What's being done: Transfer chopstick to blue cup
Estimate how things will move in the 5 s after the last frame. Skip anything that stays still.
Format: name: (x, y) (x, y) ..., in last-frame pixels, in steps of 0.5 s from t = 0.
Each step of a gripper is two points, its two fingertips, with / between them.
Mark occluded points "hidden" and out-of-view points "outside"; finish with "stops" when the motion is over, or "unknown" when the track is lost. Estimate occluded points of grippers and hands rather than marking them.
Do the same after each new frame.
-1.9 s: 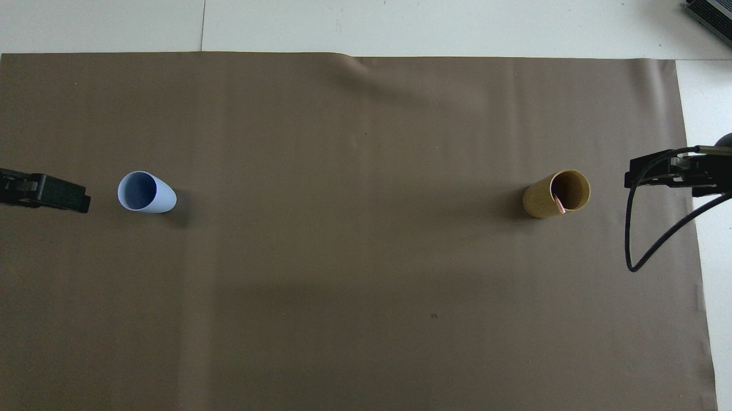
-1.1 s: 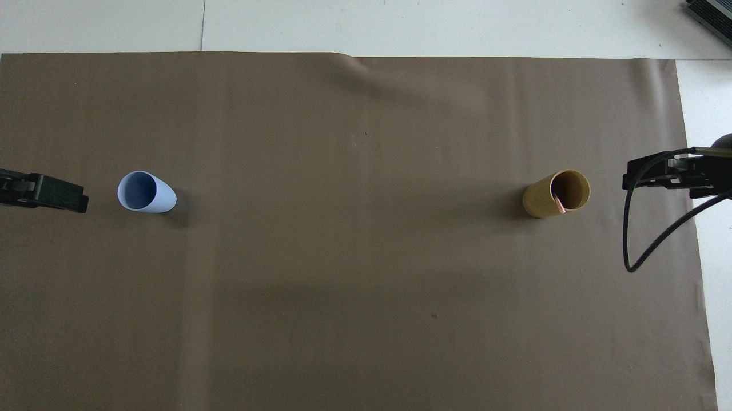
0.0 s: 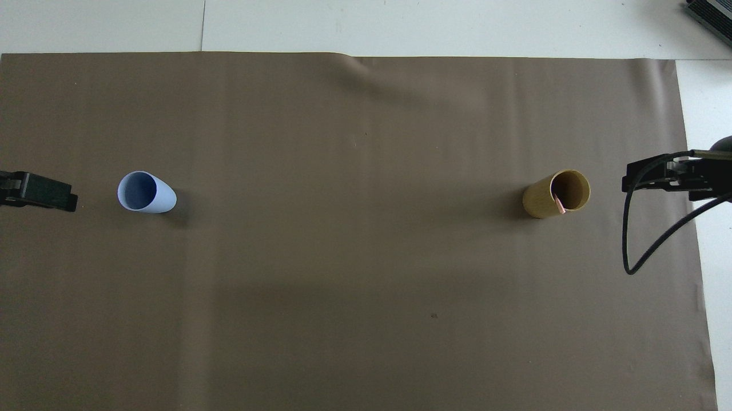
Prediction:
blue cup: (146, 193) (146, 193) (146, 193) (146, 193) (146, 193) (146, 193) (146, 193) (146, 193) (146, 192) (170, 193) (263, 206)
robot's left gripper: (70, 200)/(0, 196) (70, 200)/(0, 196) (72, 200)/(2, 196) (75, 185)/(6, 179) (89, 168)/(32, 162) (127, 183)/(79, 179) (140, 186)/(97, 184) (146, 192)/(112, 192) (135, 193)/(131, 193) (142, 190)/(140, 189) (252, 204)/(250, 204)
robot's right gripper: (690, 192)/(627, 184) (690, 193)/(627, 185) (690, 193)/(627, 185) (690, 193)/(627, 185) (690, 193)/(627, 185) (690, 195)/(627, 187) (689, 196)/(626, 188) (688, 198)/(626, 190) (689, 199)/(626, 190) (691, 197)/(629, 187) (611, 187)/(565, 161)

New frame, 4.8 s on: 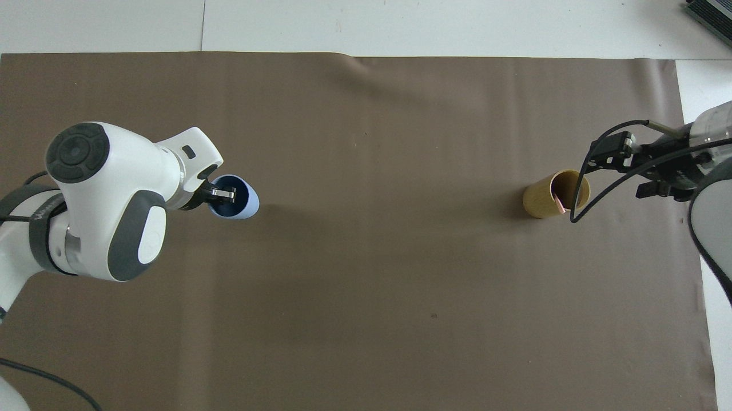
blue cup: (233, 198) (330, 225) (355, 235) (371, 243) stops
pink chopstick: (558, 204) (558, 204) (558, 204) (558, 203) (557, 202) (561, 201) (567, 199) (582, 196) (575, 207) (450, 237) (373, 264)
robot's left gripper: (219, 196)/(217, 195) (314, 223)/(312, 223) (348, 233)/(346, 233) (356, 242)/(354, 242) (368, 241)/(340, 240) (353, 232)/(308, 232) (271, 216)/(222, 216) (175, 202)/(121, 196) (106, 175)/(41, 172) (90, 186)/(22, 180) (90, 187)/(22, 181)
robot's right gripper: (637, 190)/(586, 168) (581, 198)/(542, 170) (582, 215)/(545, 186) (565, 215)/(544, 198) (559, 211)/(550, 204) (559, 208)/(556, 206) (572, 207)/(569, 204) (587, 207)/(583, 204) (601, 224)/(597, 220) (448, 249)/(443, 246) (365, 277)/(361, 273)

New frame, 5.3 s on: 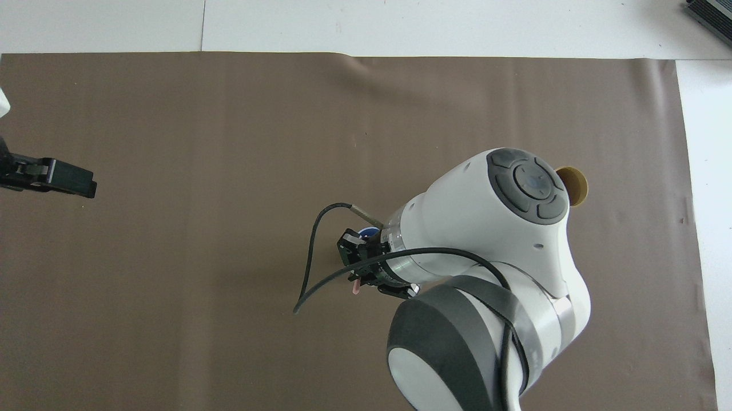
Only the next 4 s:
robot's right gripper: (358, 279)/(354, 276) (364, 283)/(359, 280) (362, 267)/(358, 263) (371, 264)/(347, 239) (425, 232)/(382, 201) (521, 192)/(465, 174) (599, 183)/(534, 163) (721, 190)/(647, 177) (698, 209)/(629, 197)

